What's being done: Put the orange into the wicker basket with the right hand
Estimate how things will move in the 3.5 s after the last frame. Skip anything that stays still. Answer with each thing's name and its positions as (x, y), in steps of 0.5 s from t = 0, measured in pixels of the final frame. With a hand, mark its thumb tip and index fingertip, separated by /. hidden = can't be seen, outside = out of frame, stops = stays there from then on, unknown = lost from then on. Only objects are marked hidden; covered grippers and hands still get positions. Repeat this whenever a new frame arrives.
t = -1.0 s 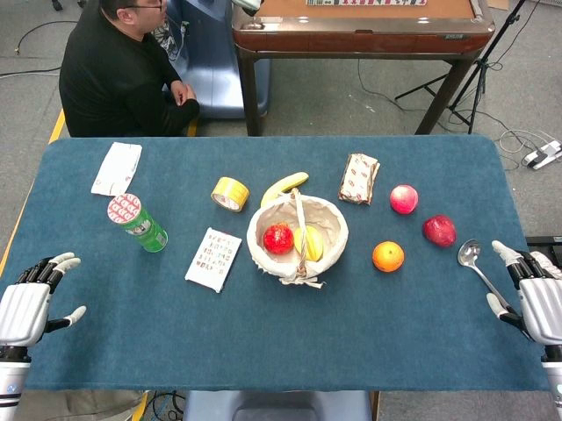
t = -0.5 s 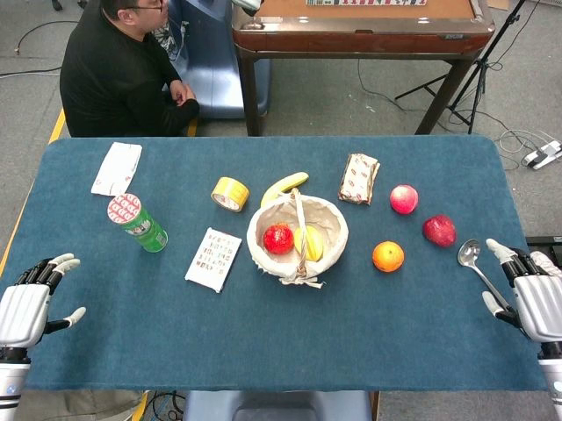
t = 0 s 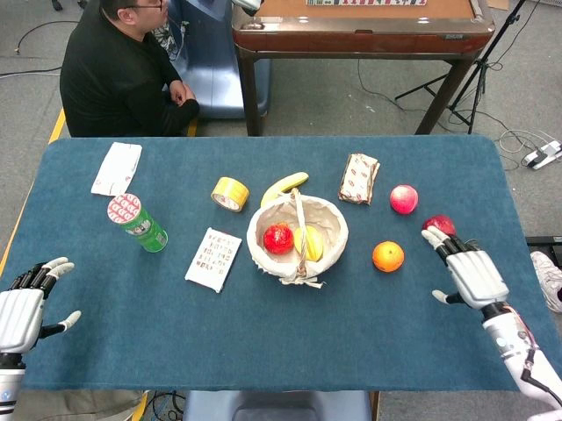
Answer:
orange: (388, 256) (388, 256) (385, 253) (361, 234) (336, 226) (330, 227) (323, 228) (321, 223)
left robot hand: (79, 312)/(73, 265) (73, 315)/(66, 268) stops
right robot hand: (434, 292)/(422, 232) (391, 276)/(373, 224) (381, 268)/(371, 239) (358, 250)/(348, 219) (335, 242)/(324, 207) (335, 241)/(321, 199) (356, 242)/(342, 194) (387, 241)/(377, 191)

